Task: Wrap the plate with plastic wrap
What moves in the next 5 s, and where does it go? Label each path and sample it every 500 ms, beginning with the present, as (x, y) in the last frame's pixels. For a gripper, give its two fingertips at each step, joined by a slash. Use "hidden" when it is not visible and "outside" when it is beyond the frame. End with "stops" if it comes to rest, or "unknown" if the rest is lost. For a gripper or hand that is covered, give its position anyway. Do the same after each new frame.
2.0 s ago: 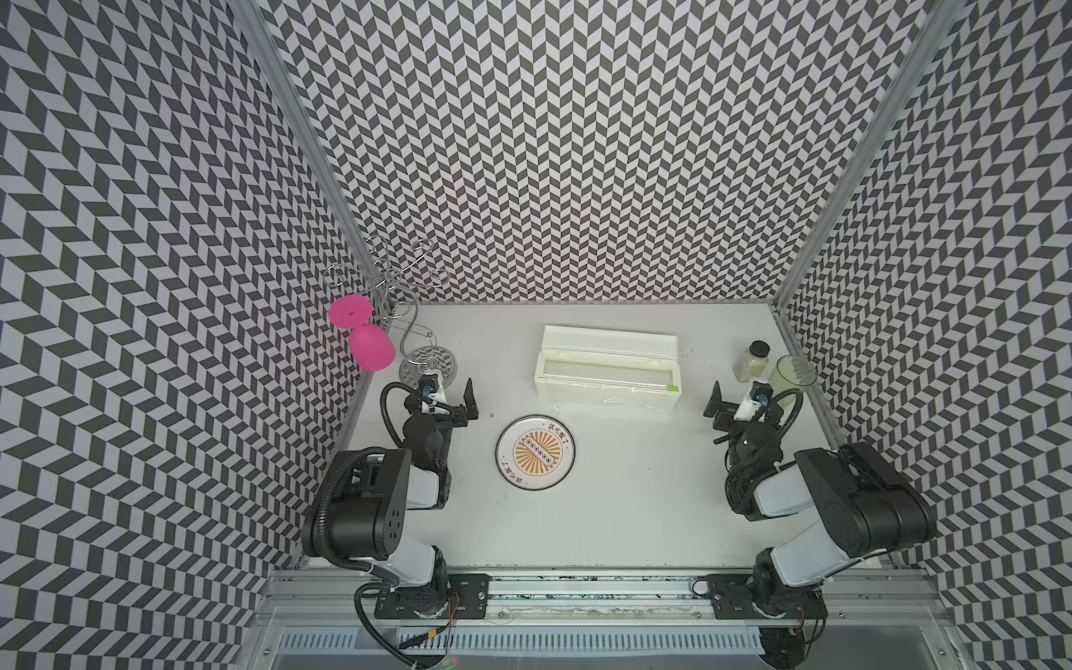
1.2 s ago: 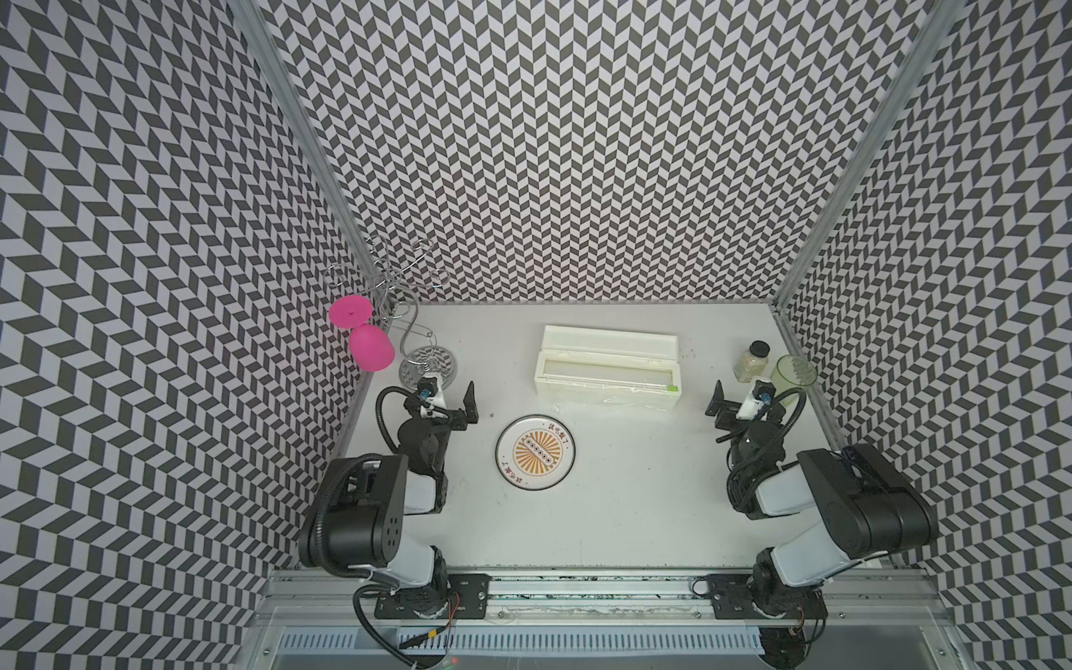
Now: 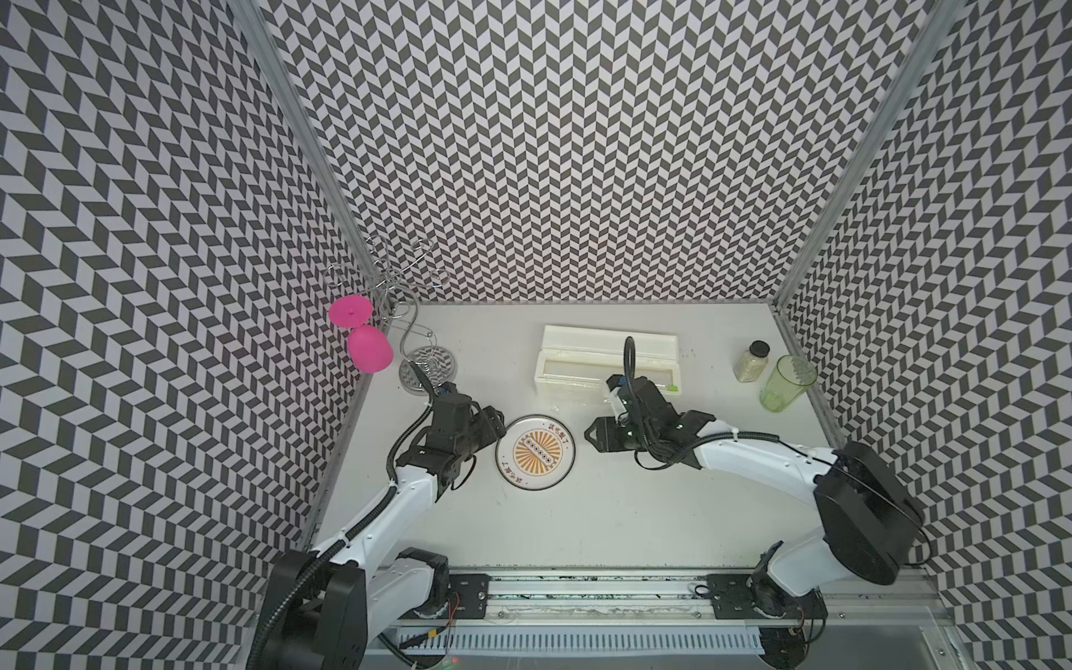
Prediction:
round plate with orange pattern: (536, 452) (557, 451) (578, 449) (611, 456) stops
robot's left gripper: (475, 429)/(500, 415) (500, 454)/(519, 445) (541, 458)/(554, 454) (573, 463)/(586, 461) (529, 408)/(551, 399) (540, 405)/(560, 403) (553, 402)/(571, 402) (565, 404)/(566, 404) (567, 396)/(567, 396) (568, 407)/(568, 407) (566, 406)/(566, 406)
robot's right gripper: (586, 434)/(603, 433) (566, 446)/(577, 445) (603, 444)/(611, 443) (635, 452)/(644, 452) (646, 410)/(666, 414) (641, 409)/(658, 413) (645, 407)/(662, 411) (656, 403)/(672, 409) (670, 402)/(684, 414) (653, 411)/(666, 421) (648, 403)/(658, 410)

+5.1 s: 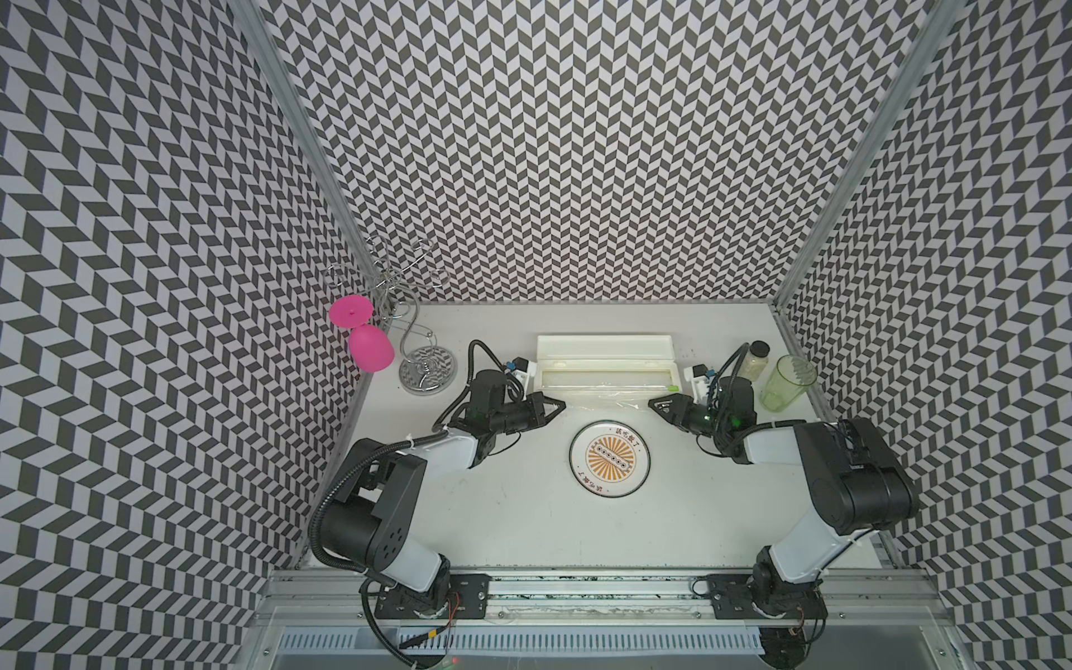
clear plastic wrap: (606, 397) (606, 380) (605, 348) (605, 386) (609, 434) (611, 455) (611, 456) (610, 449) stops
robot's left gripper: (565, 406)/(565, 406) (558, 382)/(558, 382) (554, 327)/(554, 327) (542, 380)/(542, 380) (548, 485)/(548, 485) (551, 518)/(551, 518) (548, 514)/(548, 514) (553, 470)/(553, 470) (547, 457)/(560, 455) (561, 454)/(579, 451) (576, 463)/(589, 460)
robot's right gripper: (649, 402)/(656, 407) (654, 373)/(655, 374) (659, 323)/(659, 323) (670, 378)/(670, 378) (671, 491)/(672, 491) (675, 513)/(676, 514) (674, 512)/(675, 512) (657, 478)/(658, 479) (653, 471)/(654, 472) stops

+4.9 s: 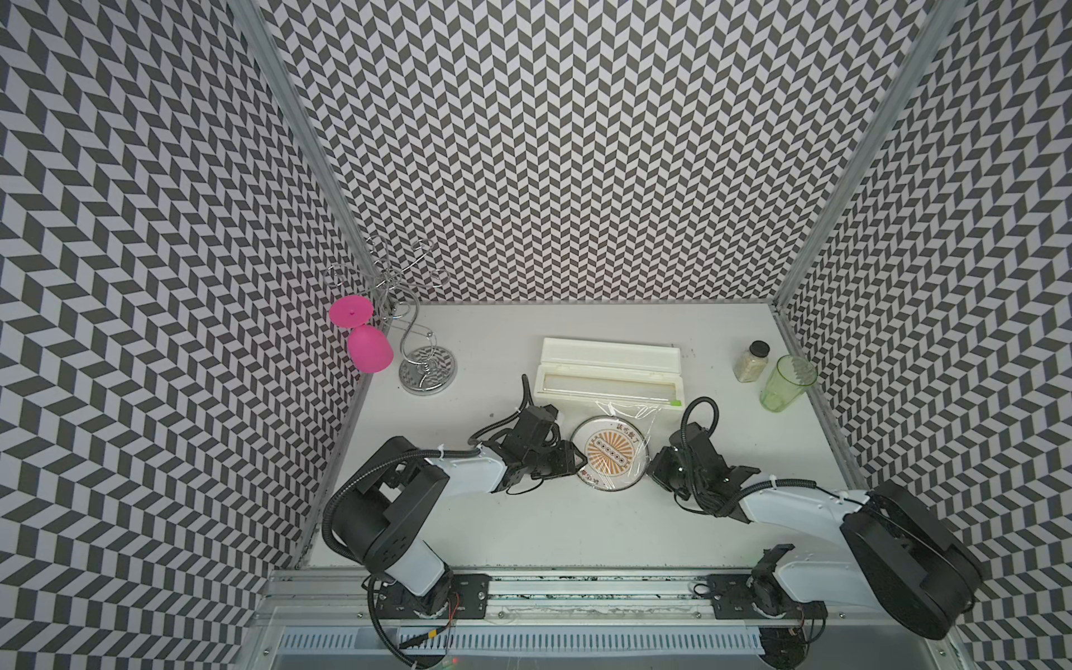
round plate with orange pattern: (610, 452) (611, 445) (611, 442) (609, 440) (607, 442) (607, 441) (608, 440) (608, 443) (611, 426) (612, 400) (608, 458)
clear plastic wrap: (611, 444) (611, 439) (611, 437) (609, 436) (607, 437) (607, 437) (608, 436) (608, 438) (610, 423) (610, 398) (606, 440)
robot's left gripper: (573, 465)/(587, 462) (583, 468)/(586, 466) (584, 465)/(585, 464) (582, 463)/(583, 462) (578, 466)/(579, 465) (581, 467)/(581, 467) (583, 465)/(584, 464) (581, 471)/(582, 470) (584, 452)/(584, 451) (585, 412)/(586, 411) (575, 495)/(576, 494)
robot's right gripper: (650, 468)/(651, 469) (647, 469)/(648, 469) (659, 473)/(660, 474) (641, 443)/(656, 456) (677, 449)/(699, 464) (622, 455)/(634, 466) (630, 446)/(634, 450) (638, 448)/(649, 457) (642, 435)/(643, 436) (649, 390)/(650, 390) (642, 476)/(643, 477)

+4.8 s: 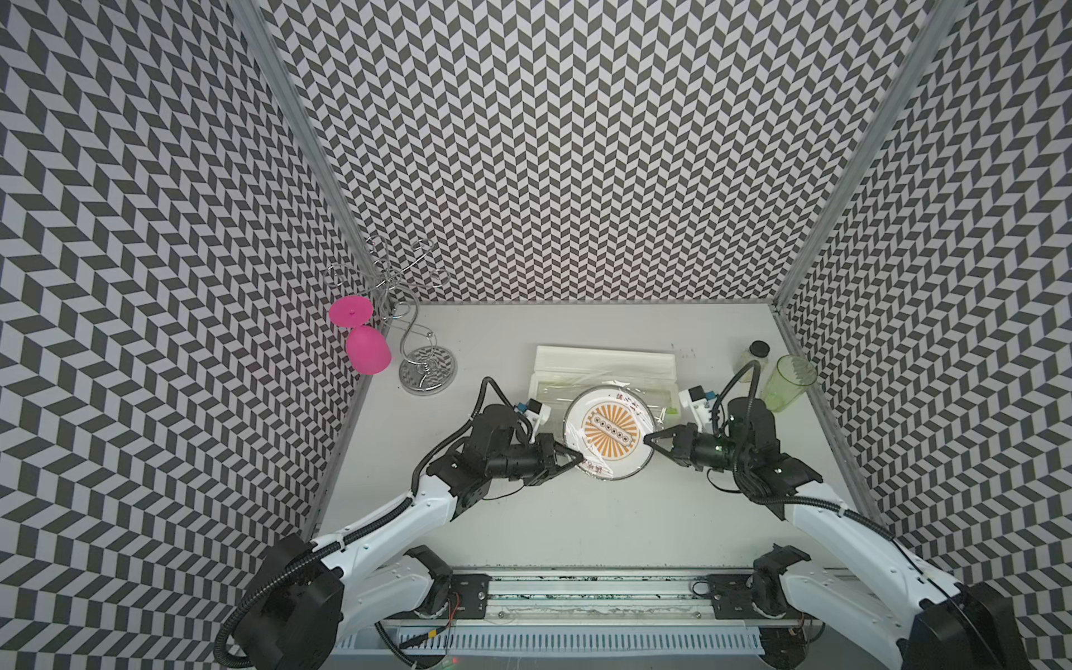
round plate with orange pattern: (610, 430) (605, 499) (602, 500) (605, 494) (607, 495) (604, 500) (604, 509) stops
clear plastic wrap: (608, 422) (603, 467) (602, 469) (602, 466) (604, 466) (603, 470) stops
robot's left gripper: (581, 460)/(582, 459) (571, 524)/(572, 523) (570, 528)/(571, 527) (559, 530)/(566, 526) (562, 463)/(573, 460) (581, 410)/(594, 409) (599, 372)/(611, 374) (608, 355)/(620, 358) (638, 361)/(649, 372) (670, 380)/(673, 392) (673, 398)/(674, 408)
robot's right gripper: (647, 437)/(647, 437) (640, 510)/(641, 511) (638, 513)/(639, 514) (641, 505)/(642, 506) (642, 506)/(644, 506) (640, 516)/(642, 517) (640, 525)/(642, 525) (638, 512)/(660, 524) (688, 410)/(711, 424) (679, 394)/(698, 403) (671, 400)/(685, 406)

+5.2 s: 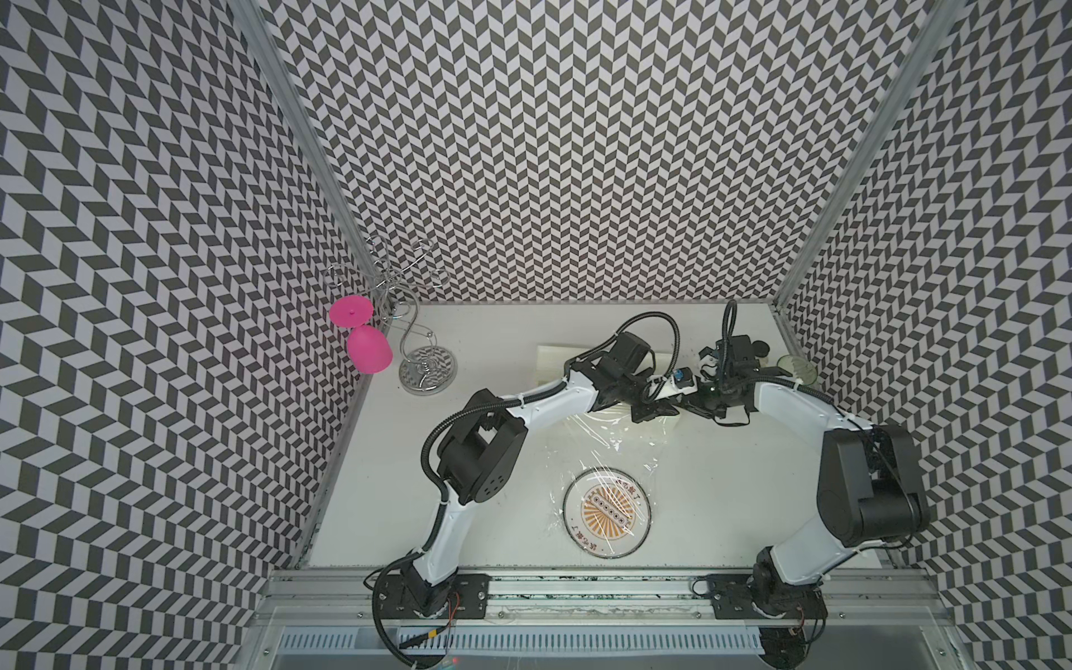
white wrap dispenser box: (605, 385) (605, 385) (605, 385) (605, 385) (605, 385) (608, 382) (609, 382) (616, 380) (623, 379) stops
robot's left gripper: (677, 402)/(678, 412) (676, 406)/(677, 415) (676, 406)/(677, 413) (675, 406)/(675, 412) (669, 404)/(669, 407) (649, 399)/(650, 402) (651, 401)/(652, 404) (645, 398)/(645, 400) (608, 390)/(609, 393) (583, 385)/(584, 388) (571, 381)/(572, 383)
robot's right gripper: (672, 400)/(683, 405) (671, 400)/(680, 404) (671, 399)/(679, 403) (672, 398)/(680, 401) (674, 398)/(681, 400) (674, 392)/(682, 395) (673, 399)/(684, 403) (677, 397)/(684, 398) (697, 394)/(704, 395) stops

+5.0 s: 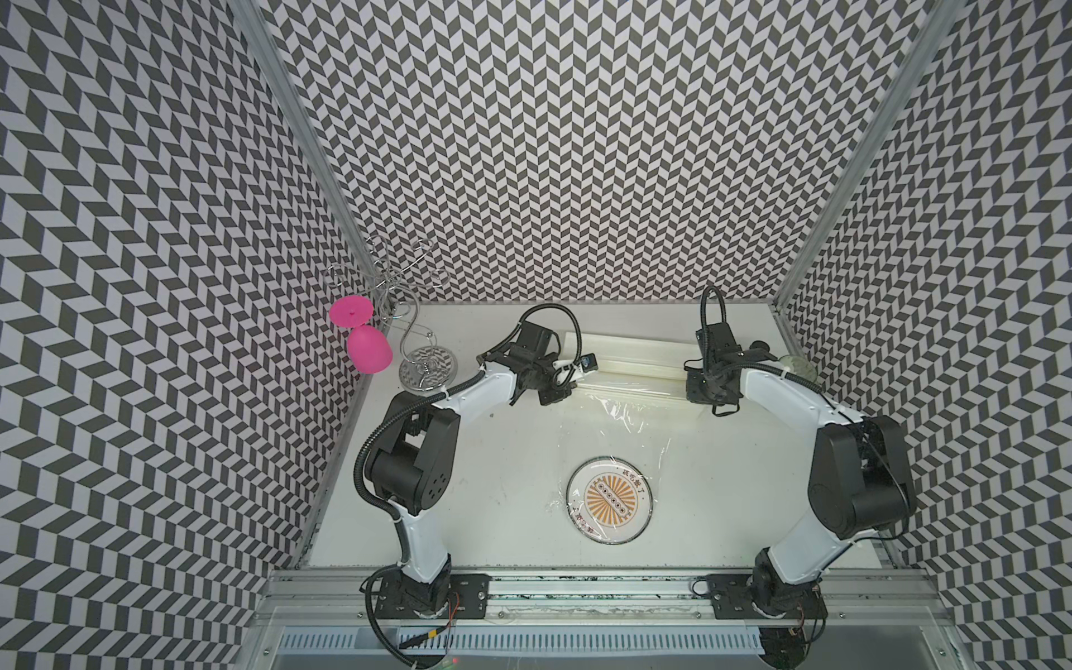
robot's left gripper: (571, 381)/(572, 383) (566, 380)/(567, 383) (547, 370)/(550, 377) (560, 341)/(565, 348) (567, 349)/(590, 358) (556, 371)/(580, 376) (560, 381)/(580, 385) (560, 380)/(572, 382) (550, 381)/(569, 381) (546, 403)/(565, 400) (557, 448)/(577, 450)
robot's right gripper: (701, 394)/(708, 395) (698, 394)/(705, 394) (699, 392)/(706, 393) (702, 394)/(709, 394) (699, 394)/(706, 394) (698, 394)/(706, 394) (698, 394)/(706, 394) (698, 394)/(706, 394) (691, 393)/(706, 395) (690, 384)/(716, 387) (654, 472)/(669, 471)

